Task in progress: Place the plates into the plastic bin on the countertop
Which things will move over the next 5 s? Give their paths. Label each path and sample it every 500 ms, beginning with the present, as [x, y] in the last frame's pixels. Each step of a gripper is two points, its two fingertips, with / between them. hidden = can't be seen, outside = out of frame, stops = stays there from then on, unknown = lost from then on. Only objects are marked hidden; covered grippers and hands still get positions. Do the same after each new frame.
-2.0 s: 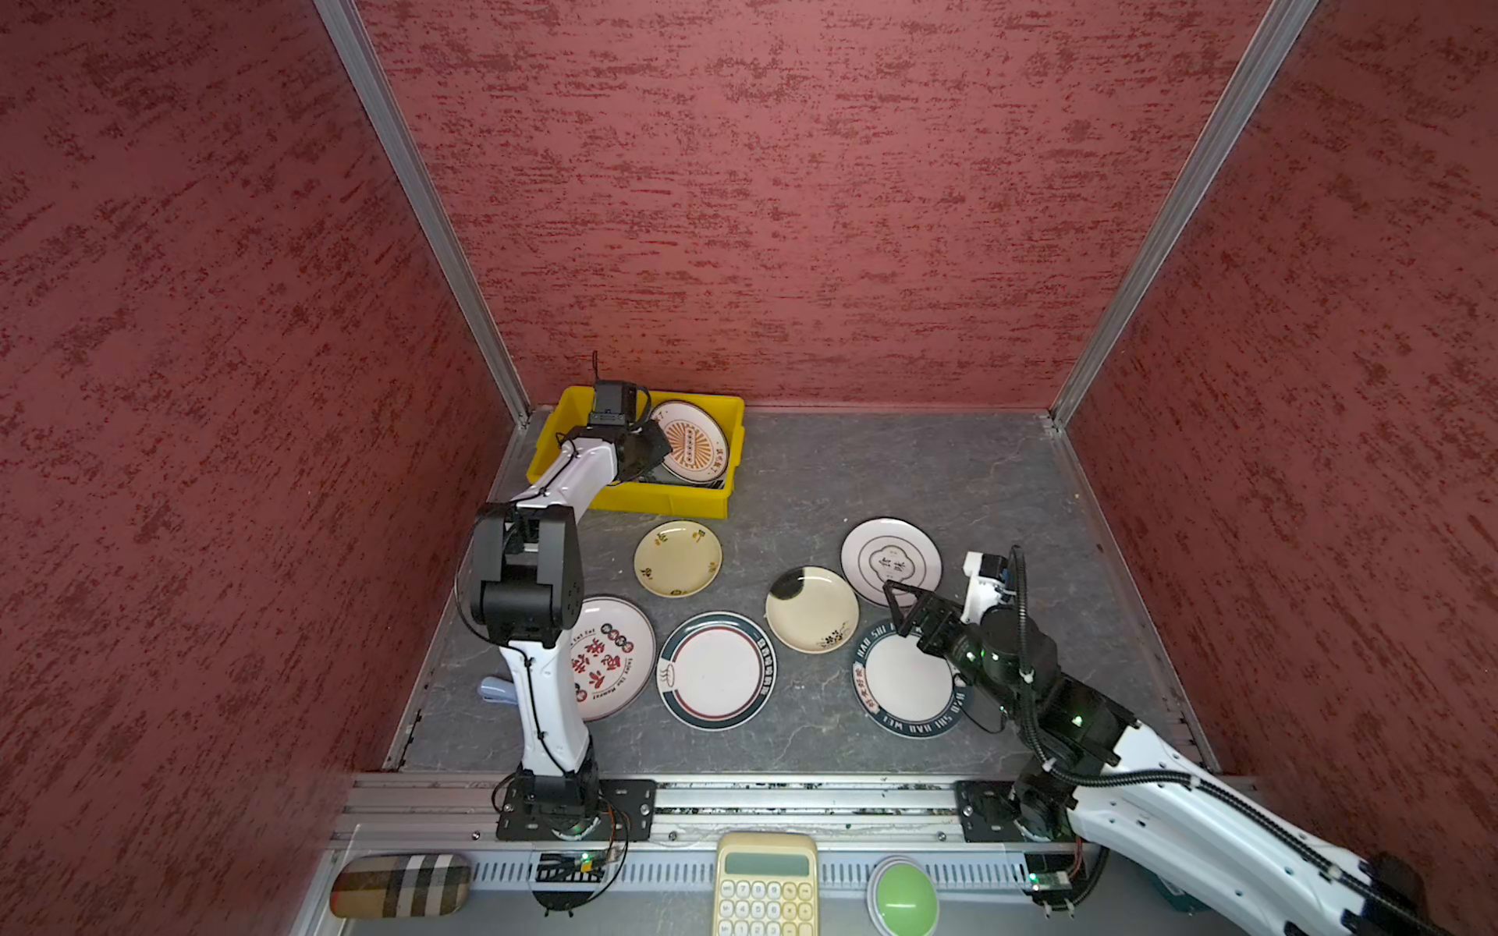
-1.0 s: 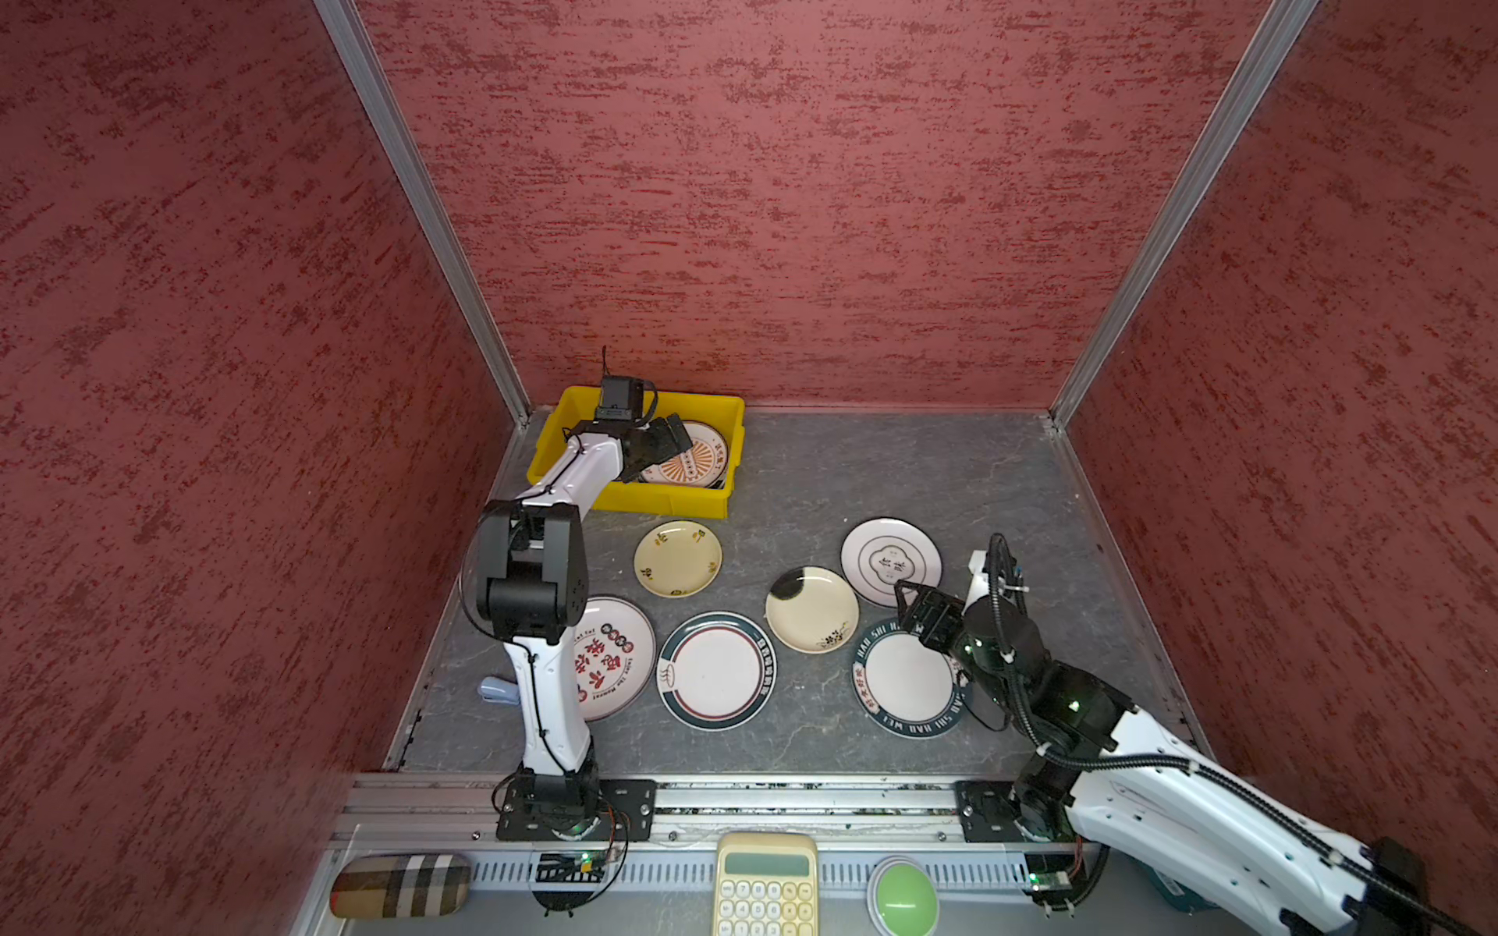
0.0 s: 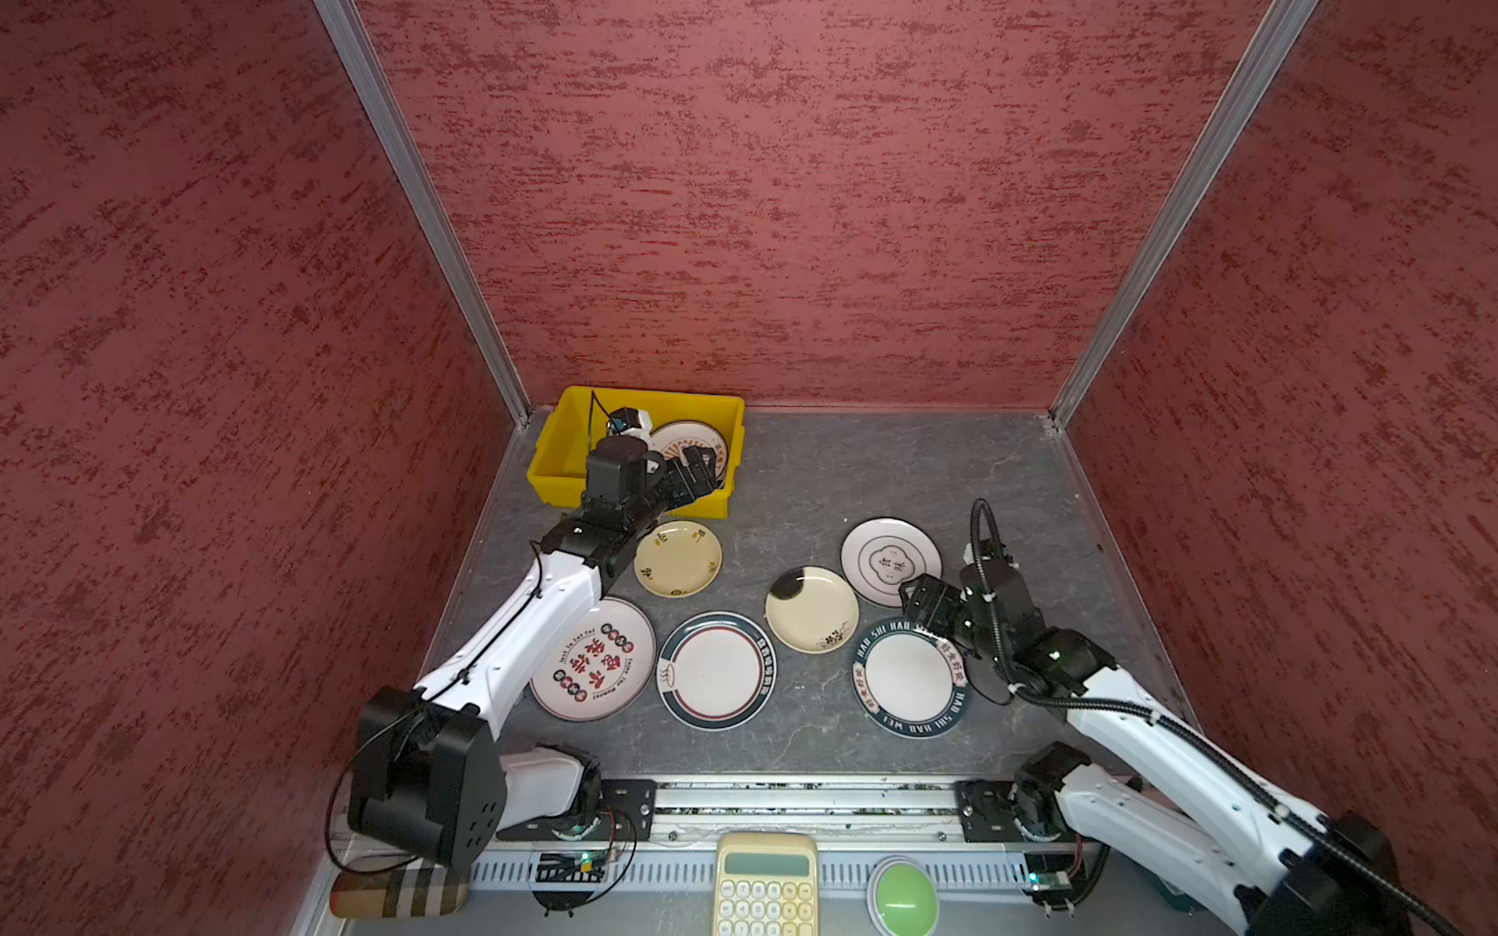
white plate with black characters: [890, 559] [890, 559] [890, 559] [888, 558] [885, 556] [883, 555] [908, 543] [889, 541] [832, 534] [805, 540] [791, 535]
robot's left gripper: [664, 470]/[713, 453] [668, 519]/[717, 507] [678, 534]/[726, 525] [685, 539]/[730, 529] [689, 541]/[733, 530] [689, 545]/[734, 534] [693, 546]/[736, 535] [719, 550]/[759, 544] [728, 549]/[763, 543] [737, 544]/[760, 540] [755, 540]/[756, 540]
robot's right gripper: [903, 587]/[950, 610] [907, 572]/[947, 599] [907, 572]/[939, 604] [910, 574]/[935, 604] [916, 588]/[924, 598] [921, 579]/[922, 580] [946, 575]/[947, 575] [933, 574]/[933, 574] [877, 557]/[877, 557] [851, 560]/[851, 560] [835, 556]/[836, 556]

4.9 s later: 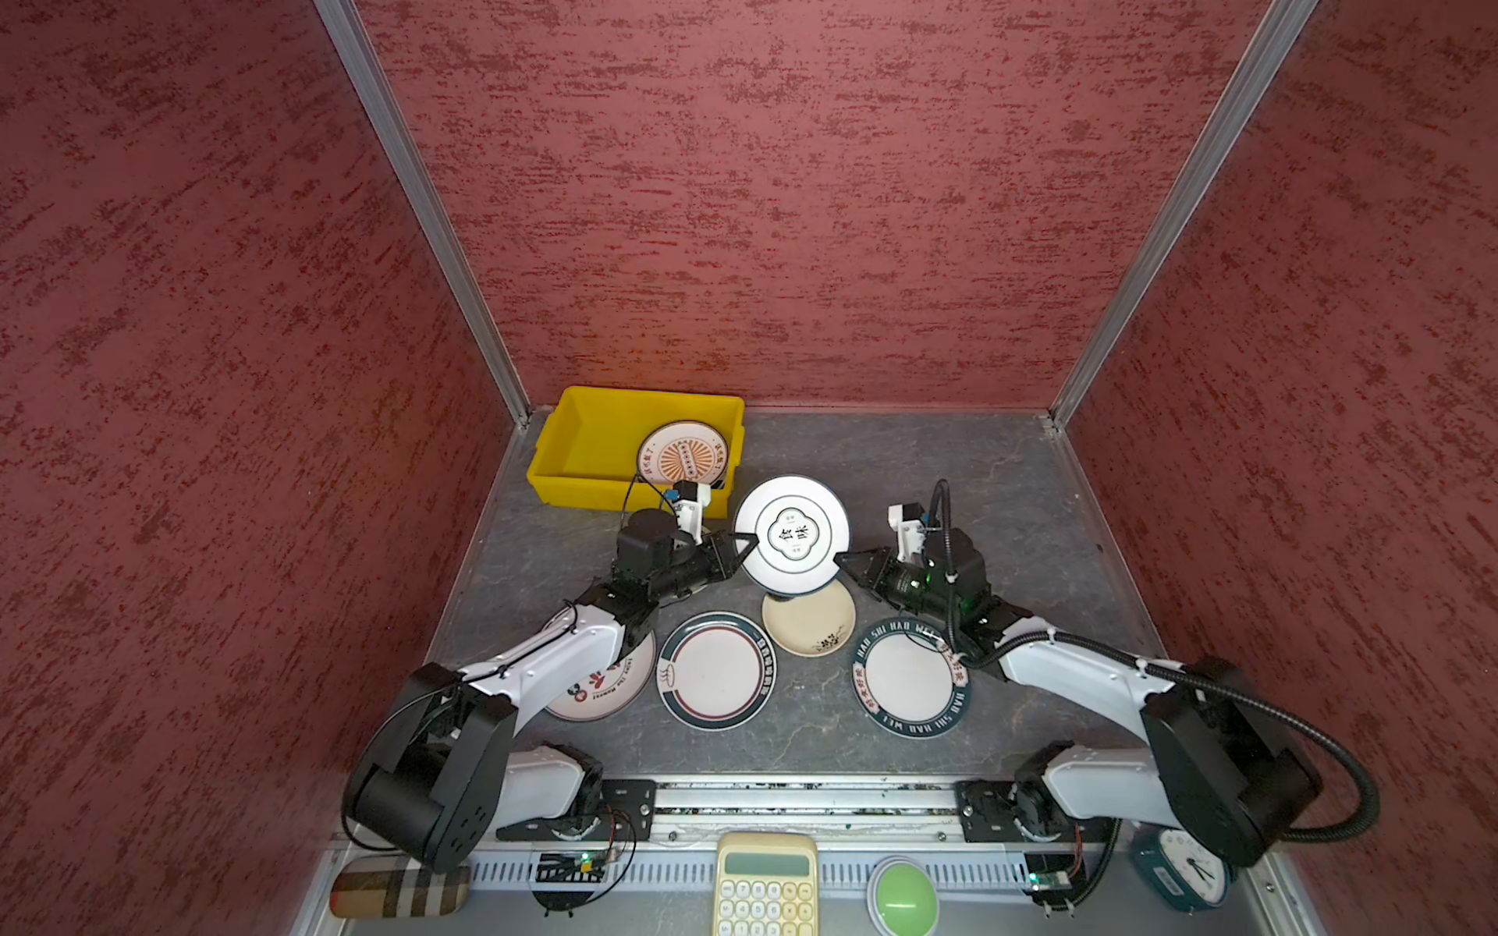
white plate with black characters: [791, 534] [791, 543] [784, 538] [726, 476] [670, 436] [669, 433] [674, 442] [678, 450] stops
robot's left gripper: [756, 541]/[756, 541] [754, 546]/[756, 546] [749, 543]/[750, 542] [694, 491]/[696, 490] [634, 447]/[635, 446] [640, 441]/[641, 439] [644, 452]/[652, 445] [637, 457]/[676, 431] [634, 457]/[680, 438] [629, 440]/[678, 420] [648, 477]/[698, 459]
robot's right gripper: [835, 558]/[836, 558] [821, 543]/[841, 561] [827, 535]/[852, 550] [857, 538]/[885, 548] [881, 558]/[905, 565] [894, 563]/[917, 570] [894, 566]/[919, 575] [902, 571]/[938, 590] [906, 585]/[946, 608] [914, 586]/[956, 611] [919, 587]/[969, 609]

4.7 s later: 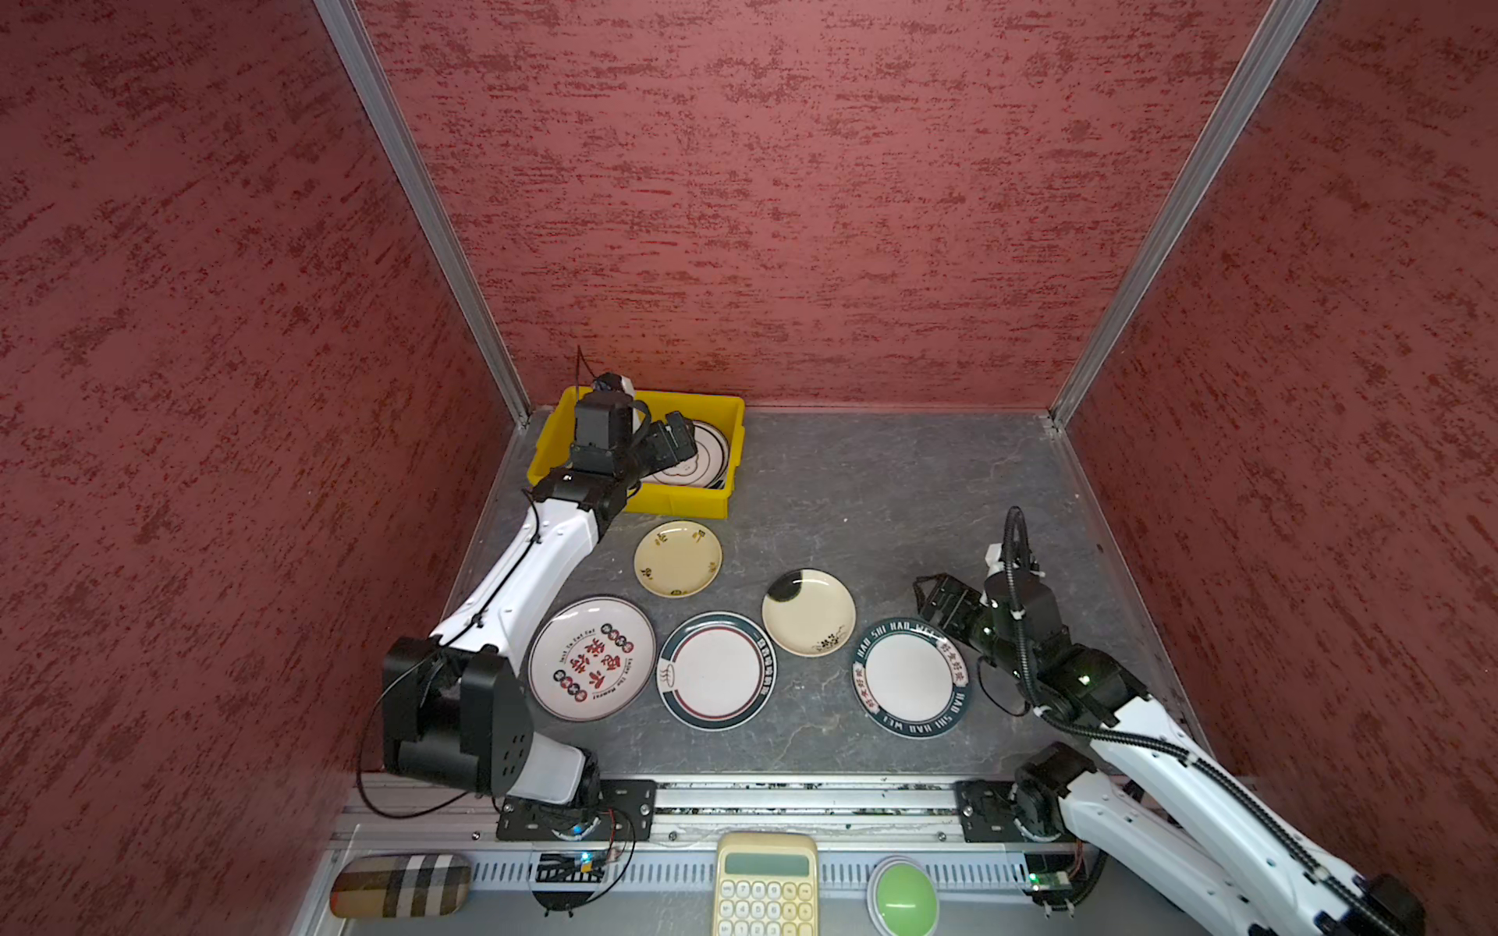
plate with lettered green rim: [908, 676] [908, 676] [908, 676] [908, 676] [908, 676] [912, 674] [922, 659] [934, 627] [922, 608] stops
robot's left gripper: [640, 445]/[690, 425] [641, 494]/[691, 476] [648, 526]/[697, 511] [670, 570]/[718, 562] [670, 575]/[718, 568] [672, 578]/[720, 570] [672, 579]/[719, 570] [669, 579]/[718, 569] [667, 579]/[716, 569] [668, 580]/[716, 570] [702, 569]/[744, 571]
robot's right gripper: [918, 582]/[963, 607] [921, 589]/[973, 611] [925, 596]/[977, 617] [909, 590]/[956, 613] [902, 621]/[945, 650] [893, 614]/[933, 645] [884, 598]/[924, 628] [863, 565]/[900, 593] [850, 543]/[885, 569] [867, 523]/[904, 548] [920, 580]/[961, 612]

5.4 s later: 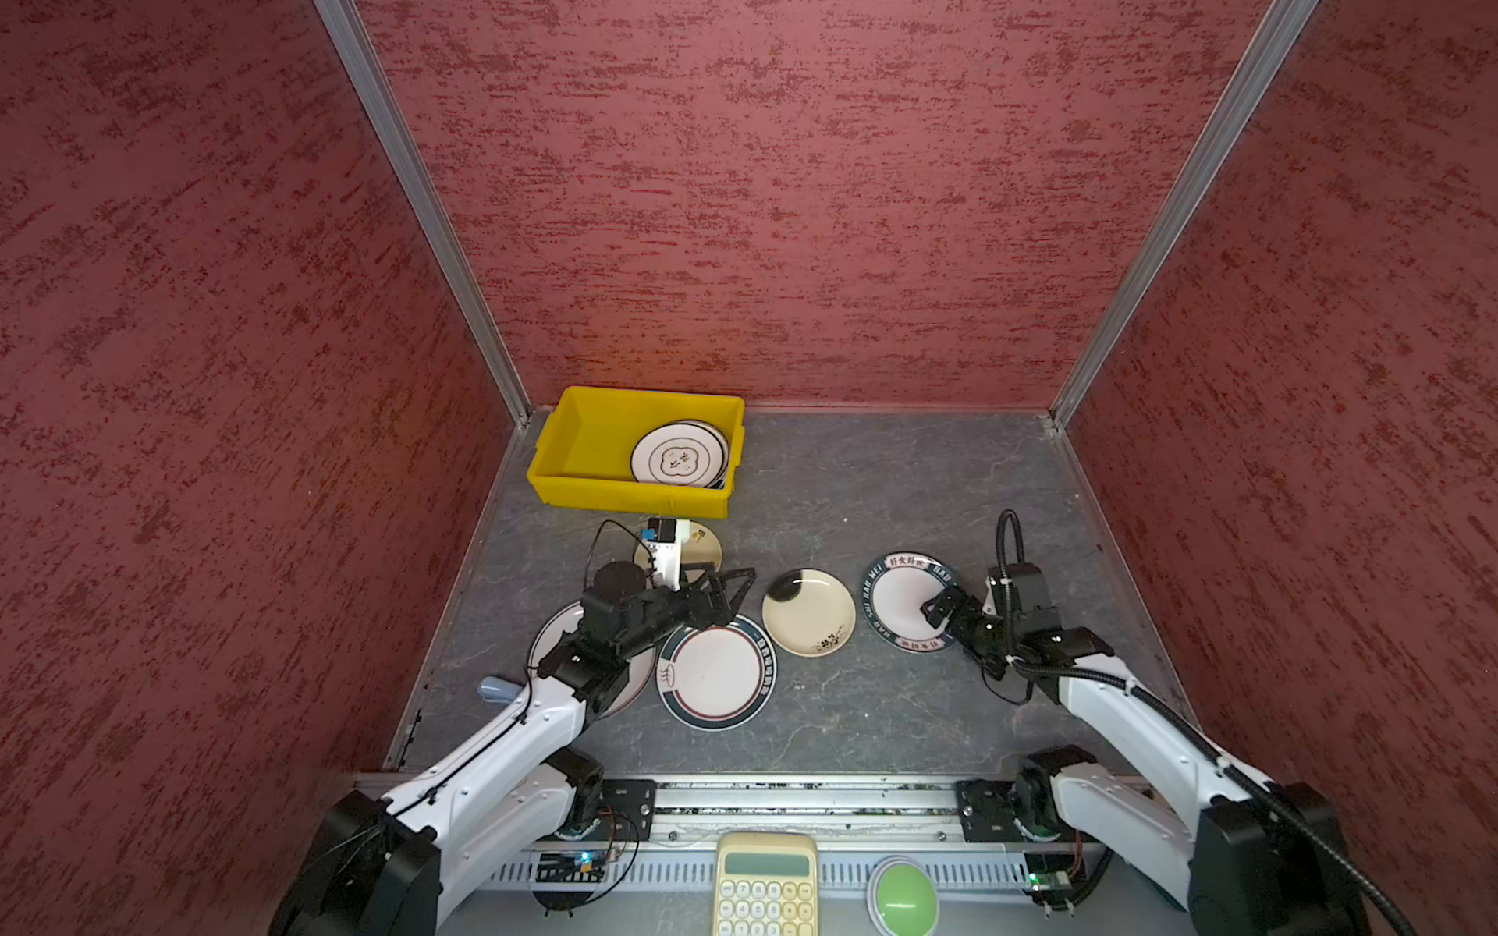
plate with lettered green rim: [913, 601] [913, 601] [903, 592] [897, 583] [898, 578] [910, 578] [905, 569] [900, 556] [883, 547] [875, 553] [872, 562]
robot's left gripper: [715, 567]/[754, 574] [715, 566]/[754, 574] [710, 564]/[750, 571] [708, 566]/[749, 571] [707, 565]/[748, 570] [707, 567]/[748, 572] [710, 573]/[751, 576] [734, 572]/[774, 572] [778, 558]/[820, 557] [805, 552]/[834, 552] [836, 547]/[838, 548]
robot's right gripper: [924, 607]/[964, 642] [924, 612]/[953, 641] [931, 620]/[939, 630] [935, 609]/[937, 612] [939, 599]/[940, 600] [951, 599]/[952, 601] [946, 579]/[947, 580] [946, 576]/[947, 577] [926, 570]/[926, 571] [918, 580]/[918, 580] [914, 587]/[915, 588]

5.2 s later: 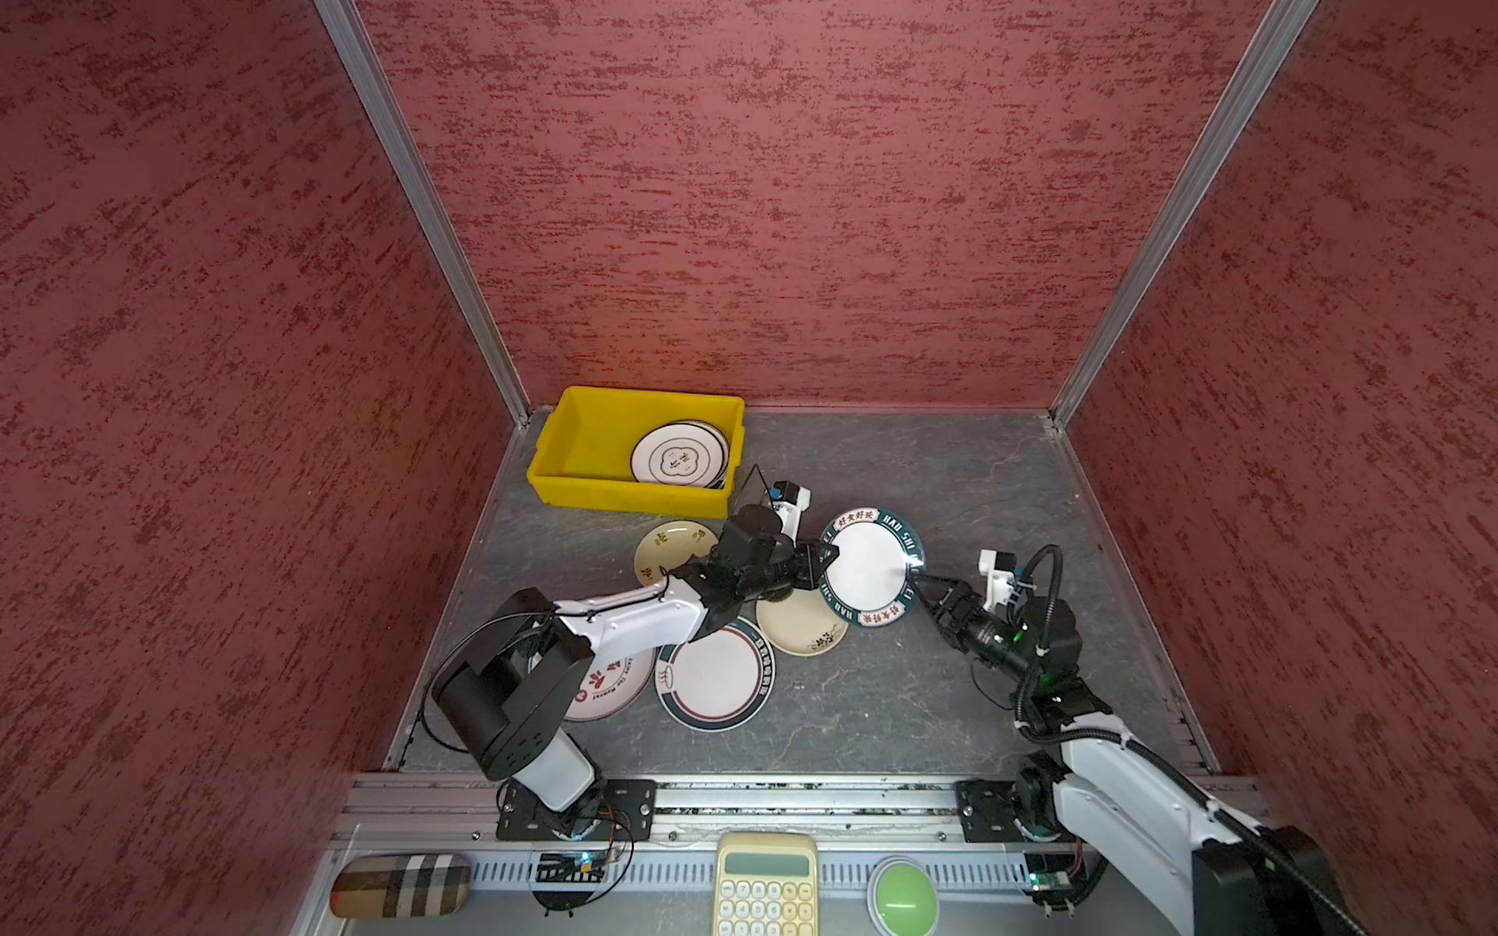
plate with lettered green rim: [871, 566] [845, 550] [769, 500] [692, 451] [653, 427] [666, 443] [675, 455] stops
robot's left gripper: [835, 551]/[837, 551] [813, 537]/[815, 537] [722, 483]/[724, 482] [627, 440]/[628, 438] [623, 431]/[624, 429] [639, 447]/[640, 446] [642, 457]/[678, 430] [640, 453]/[684, 433] [639, 460]/[688, 449] [634, 448]/[685, 447] [643, 467]/[693, 464]
robot's right gripper: [908, 577]/[918, 594] [911, 579]/[922, 597] [916, 584]/[927, 601] [916, 591]/[928, 609] [918, 589]/[930, 608] [919, 590]/[931, 609] [918, 593]/[932, 614] stops

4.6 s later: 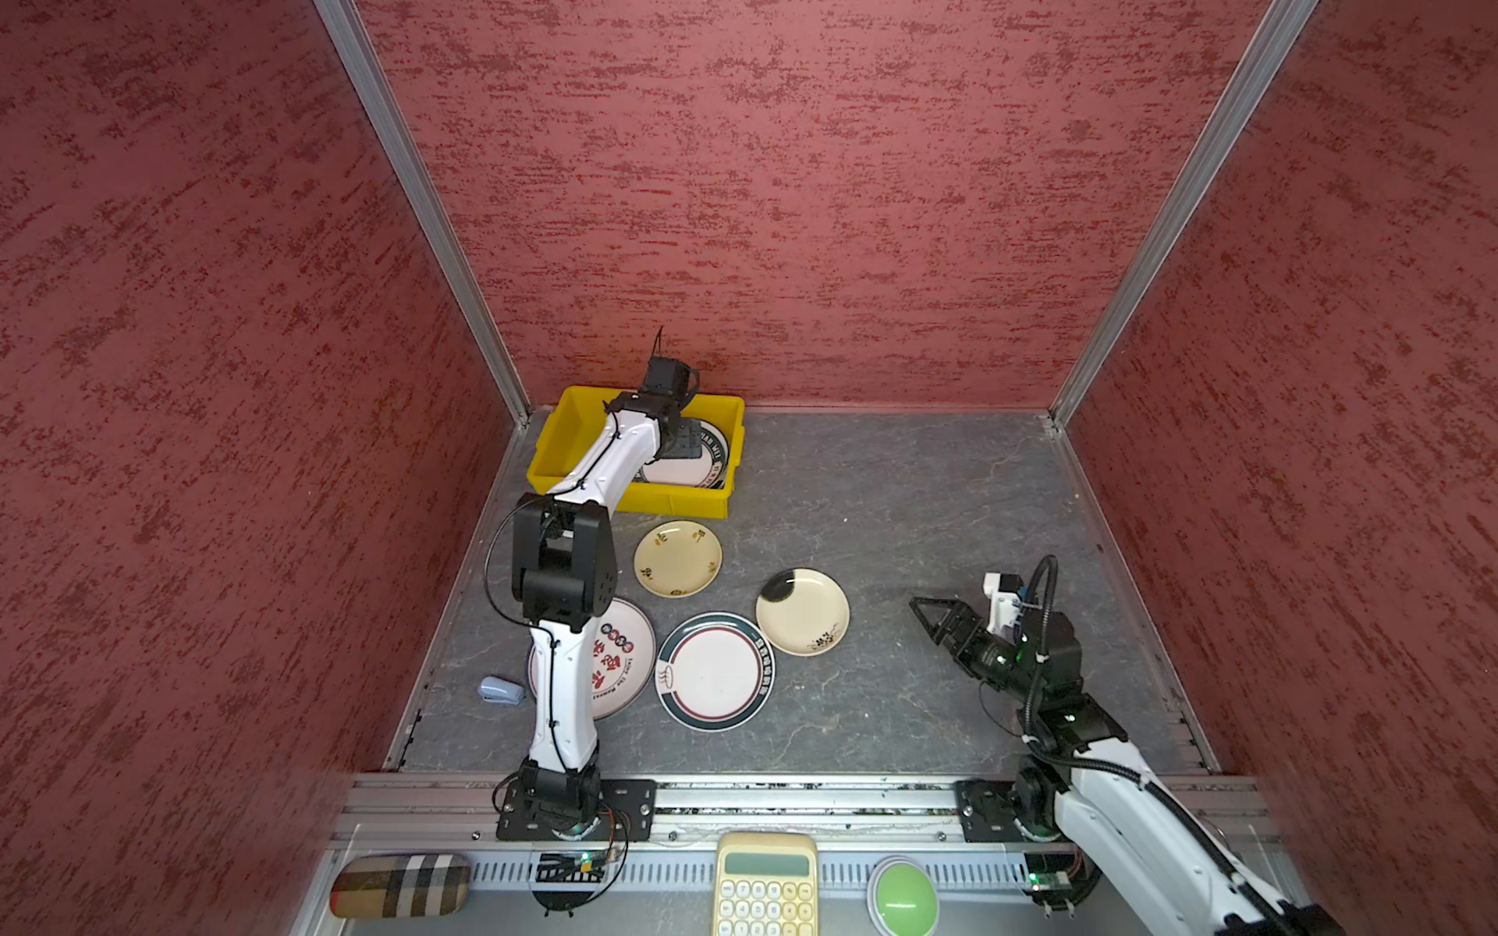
cream plate with dark patch: [801, 611] [801, 611] [801, 611] [801, 611] [801, 611] [799, 609] [797, 596] [796, 580] [803, 573] stops
robot's left gripper: [633, 445]/[685, 445] [643, 471]/[695, 466] [644, 487]/[699, 474] [651, 543]/[702, 529] [654, 567]/[704, 552] [651, 572]/[698, 555] [652, 575]/[697, 558] [653, 576]/[698, 558] [695, 568]/[734, 554] [752, 560]/[774, 554] [776, 557]/[778, 556]
robot's right gripper: [911, 602]/[933, 625] [908, 603]/[932, 625] [894, 610]/[918, 634] [860, 604]/[885, 622] [845, 608]/[861, 619] [831, 613]/[842, 620] [830, 607]/[835, 611] [831, 588]/[832, 588] [841, 568]/[842, 569] [850, 579]/[851, 580] [851, 580]/[852, 580]

